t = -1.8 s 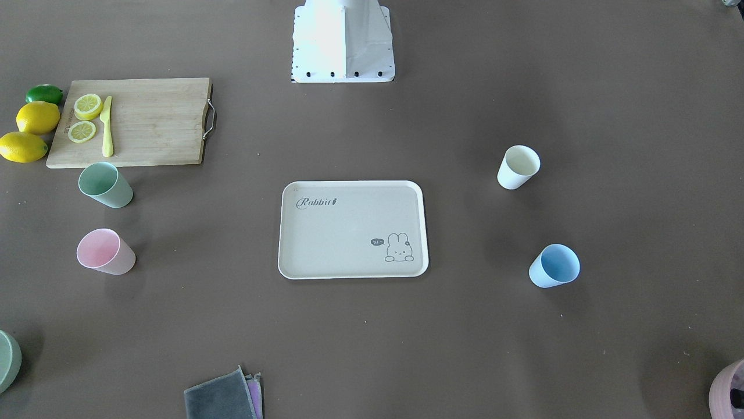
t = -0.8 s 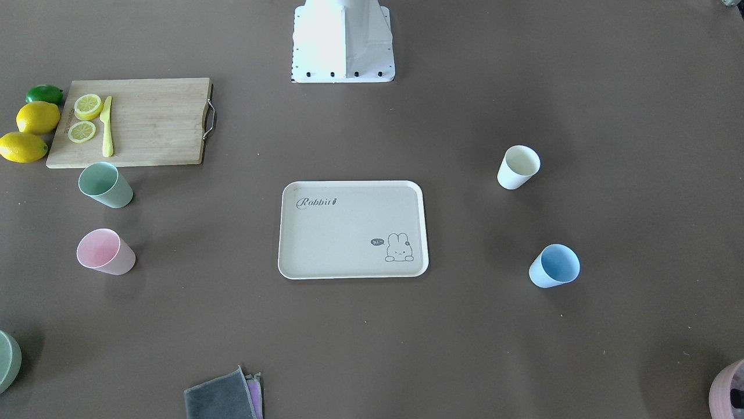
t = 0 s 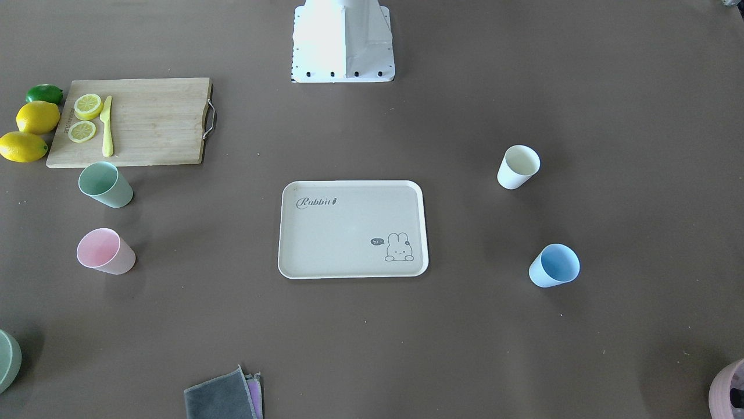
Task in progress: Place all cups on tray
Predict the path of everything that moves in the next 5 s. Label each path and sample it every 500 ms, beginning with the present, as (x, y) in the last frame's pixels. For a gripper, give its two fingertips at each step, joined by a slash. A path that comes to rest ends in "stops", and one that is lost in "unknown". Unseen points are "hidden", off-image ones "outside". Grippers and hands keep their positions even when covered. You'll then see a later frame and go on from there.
blue cup: (555, 265) (555, 265) (555, 265) (555, 265) (555, 265) (553, 266) (525, 261) (458, 245) (401, 233) (407, 240) (409, 242)
robot's left gripper: outside (702, 242)/(653, 232) (641, 285)/(596, 278) (617, 280)/(574, 272) (596, 276)/(563, 269) (572, 273)/(563, 271) (551, 270)/(550, 270) (458, 244)/(457, 244) (418, 235)/(417, 235) (423, 242)/(422, 242) (435, 241)/(413, 239)
robot's right gripper: outside outside (15, 244)/outside (15, 244)/outside (15, 244)/outside (15, 244)/outside (15, 244)/outside (14, 242)/outside (13, 239)/outside (12, 235)/outside (15, 224)/outside

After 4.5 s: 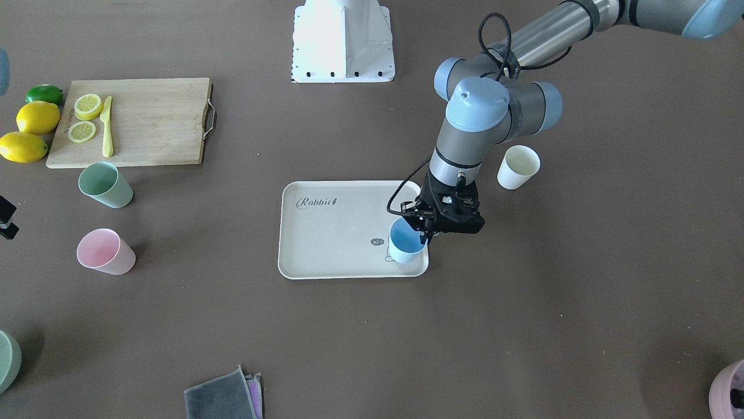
green cup: (106, 185) (106, 185) (106, 185) (106, 185) (106, 185) (109, 186) (134, 191) (197, 196) (260, 200) (320, 205) (317, 204)
robot's left gripper: (423, 242)/(422, 242) (432, 241)/(413, 239) (521, 233)/(469, 224) (560, 234)/(506, 222) stops
robot's right gripper: (12, 235)/outside (14, 226)/outside (38, 180)/outside (82, 172)/(35, 172) (93, 187)/(51, 188) (95, 189)/(77, 190) (120, 195)/(118, 195) (227, 194)/(225, 194) (297, 199)/(295, 199) (310, 201)/(299, 200) (305, 211)/(265, 207)

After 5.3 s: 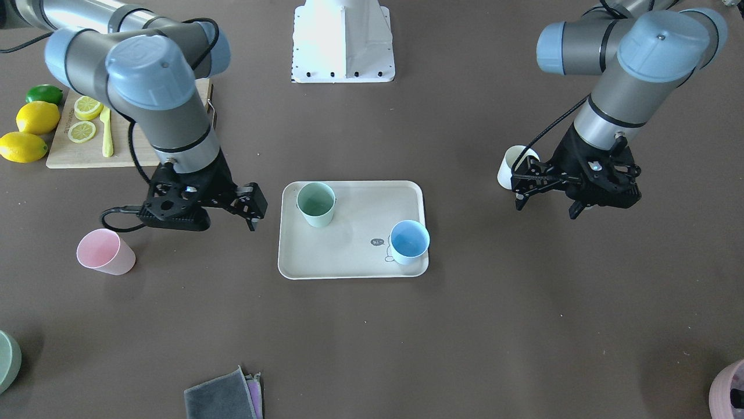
cream cup: (518, 166) (518, 166) (518, 166) (513, 167) (496, 171) (478, 174) (435, 183) (387, 193) stops
robot's left gripper: (567, 215)/(518, 206) (584, 186)/(542, 177) (558, 173)/(521, 165) (549, 182)/(525, 178) (526, 180)/(524, 180) (474, 183)/(472, 182) (409, 193)/(407, 193) (401, 197)/(398, 196) (438, 196)/(398, 191) (565, 196)/(516, 187) (623, 200)/(573, 189)
robot's right gripper: (256, 226)/(207, 222) (128, 216)/(72, 219) (103, 208)/(44, 214) (101, 208)/(43, 213) (101, 208)/(42, 213) (99, 208)/(41, 213) (97, 209)/(39, 213) (97, 209)/(39, 213) (95, 210)/(37, 213) (89, 223)/(34, 226) (94, 247)/(44, 252)

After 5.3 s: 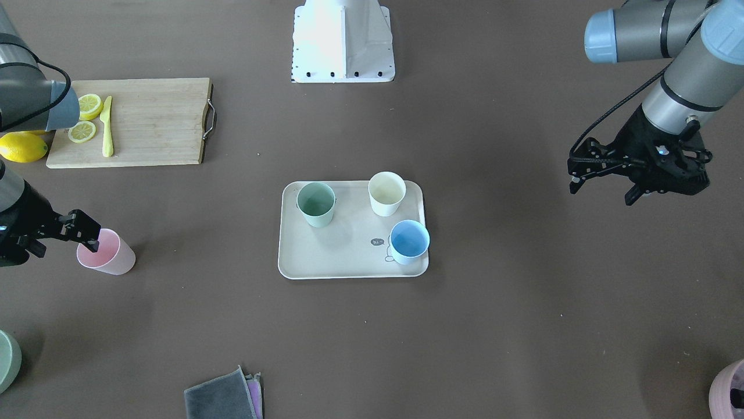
pink cup: (106, 251) (132, 248) (159, 245) (225, 235) (279, 230) (289, 233) (299, 237) stops
robot's left gripper: (624, 200)/(573, 189) (621, 201)/(571, 190) (619, 201)/(569, 191) (616, 200)/(565, 190) (608, 200)/(559, 190) (605, 200)/(556, 191) (601, 200)/(553, 190) (633, 198)/(582, 188) outside/(718, 175) outside outside
robot's right gripper: (101, 250)/(55, 254) (103, 250)/(95, 251) (121, 248)/(119, 248) (216, 237)/(215, 237) (280, 225)/(278, 224) (288, 232)/(277, 230) (286, 245)/(243, 238) (138, 248)/(80, 250) outside outside outside

